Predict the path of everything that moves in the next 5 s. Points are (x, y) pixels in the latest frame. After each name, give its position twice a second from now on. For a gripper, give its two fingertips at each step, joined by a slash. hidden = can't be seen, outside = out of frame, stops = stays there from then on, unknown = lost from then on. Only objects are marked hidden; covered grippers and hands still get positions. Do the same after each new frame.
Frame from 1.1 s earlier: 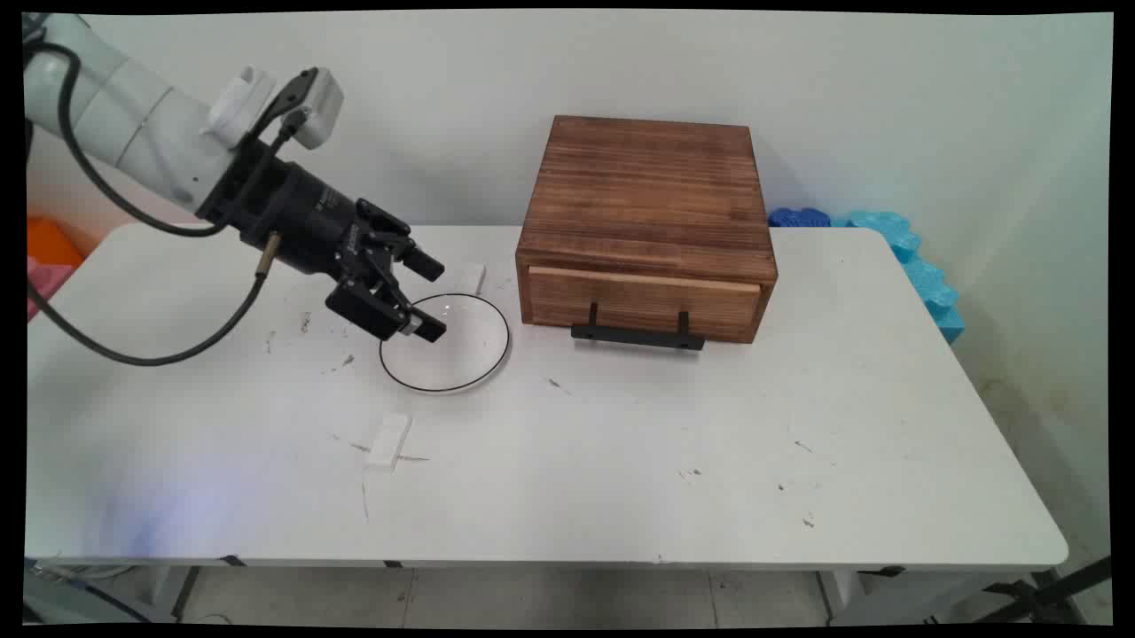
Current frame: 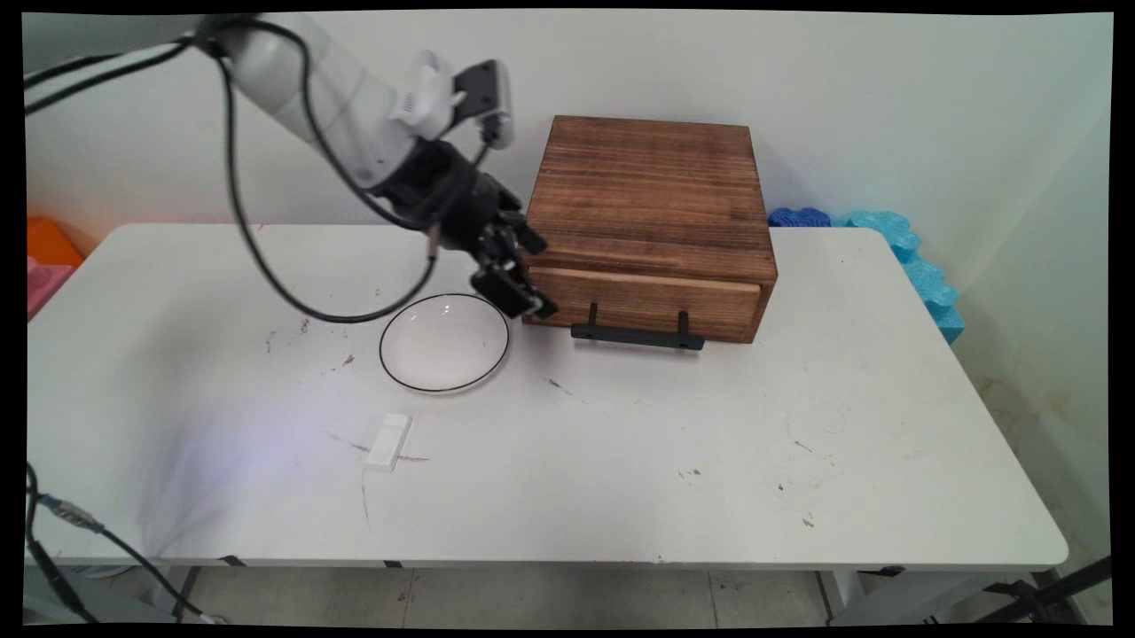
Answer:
wooden drawer with black handle: (645, 248) (645, 248) (645, 248) (645, 248) (645, 248) (645, 249) (645, 255) (645, 265) (645, 278) (645, 294) (645, 313)
metal fork: hidden hidden hidden hidden hidden hidden hidden hidden (635, 300) (633, 318) (633, 338)
black robot gripper: (541, 246)/(551, 310) (588, 265)/(585, 328) (622, 294)/(628, 356) (637, 315)/(641, 375) (642, 327)/(646, 386) (644, 336)/(647, 396) (642, 346)/(645, 409) (640, 358)/(644, 425) (640, 379)/(644, 449) (638, 402)/(642, 478) (638, 430)/(644, 510)

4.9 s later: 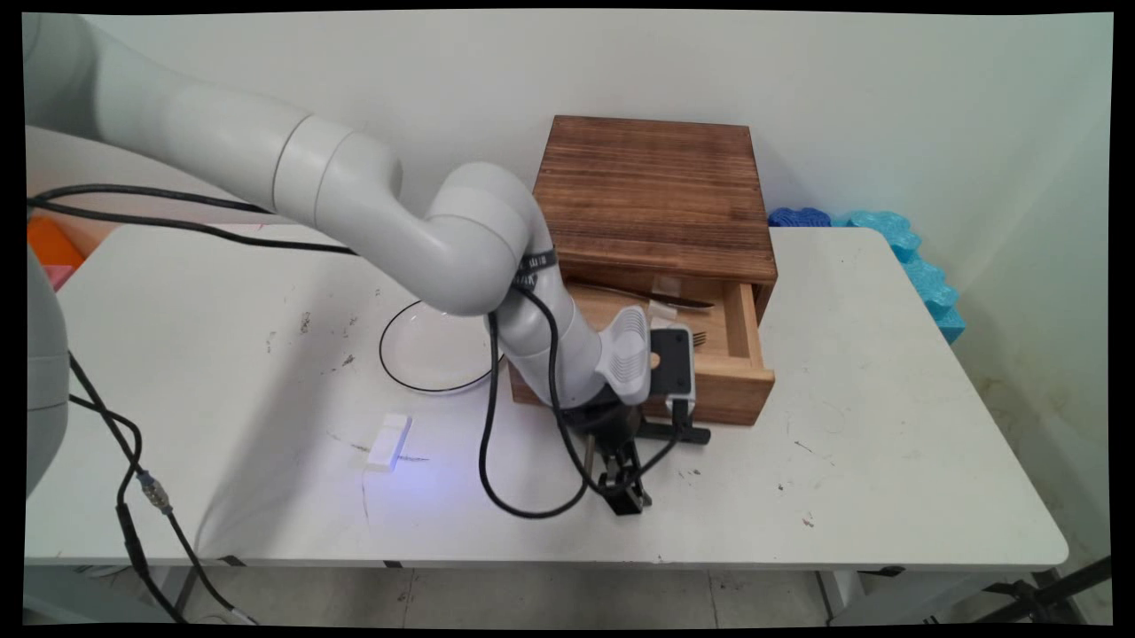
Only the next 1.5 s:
wooden drawer with black handle: (645, 310) (644, 332) (644, 356) (643, 378)
metal table knife: (640, 294) (639, 314) (637, 335) (636, 355)
metal fork: (633, 335) (632, 360) (629, 385) (628, 409)
black robot gripper: (638, 425)/(644, 505) (638, 459)/(644, 542) (636, 495)/(642, 585) (633, 527)/(637, 620)

